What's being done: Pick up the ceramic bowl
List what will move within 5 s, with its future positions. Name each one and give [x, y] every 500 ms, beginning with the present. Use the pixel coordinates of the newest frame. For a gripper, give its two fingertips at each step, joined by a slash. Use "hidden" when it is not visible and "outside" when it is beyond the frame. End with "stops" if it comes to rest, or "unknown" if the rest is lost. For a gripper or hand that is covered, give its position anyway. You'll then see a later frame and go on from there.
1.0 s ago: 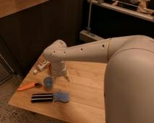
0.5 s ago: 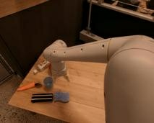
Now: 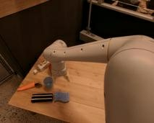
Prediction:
robot's right gripper: [54, 81]/[69, 79] [54, 81]/[69, 79] [54, 81]/[69, 79] [54, 81]/[69, 79] [53, 80]/[69, 79] [56, 68]/[71, 67] [56, 61]/[69, 60] [56, 63]/[68, 62] [58, 65]/[70, 65] [61, 68]/[68, 68] [64, 68]/[65, 68]

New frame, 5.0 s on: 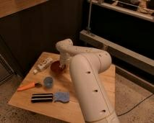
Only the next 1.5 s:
red-brown ceramic bowl: [58, 67] [58, 65] [59, 63] [59, 62]
robot's right gripper: [64, 68]/[65, 68] [65, 65]/[66, 65] [66, 62]/[67, 62] [66, 61]/[67, 61]

